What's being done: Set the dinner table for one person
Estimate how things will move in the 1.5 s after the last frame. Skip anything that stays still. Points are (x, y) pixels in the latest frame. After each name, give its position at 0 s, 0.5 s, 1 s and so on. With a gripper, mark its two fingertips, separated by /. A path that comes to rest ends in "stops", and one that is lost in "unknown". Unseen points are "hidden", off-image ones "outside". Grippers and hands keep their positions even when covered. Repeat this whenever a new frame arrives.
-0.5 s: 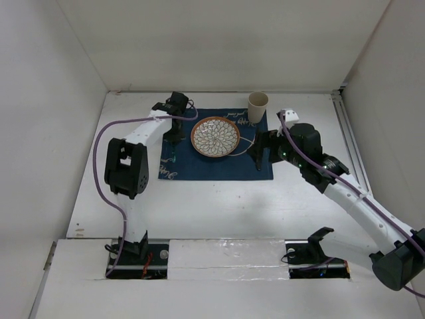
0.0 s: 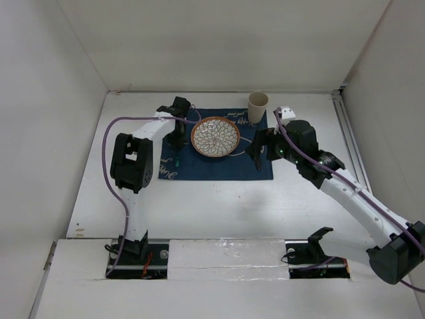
robot's left gripper: (178, 149)/(179, 149) (177, 154)/(179, 154) (177, 154)/(179, 154) (161, 150)/(184, 147)
robot's right gripper: (245, 149)/(266, 144) (247, 149)/(267, 144) (246, 149)/(266, 145) (253, 143)/(275, 139)

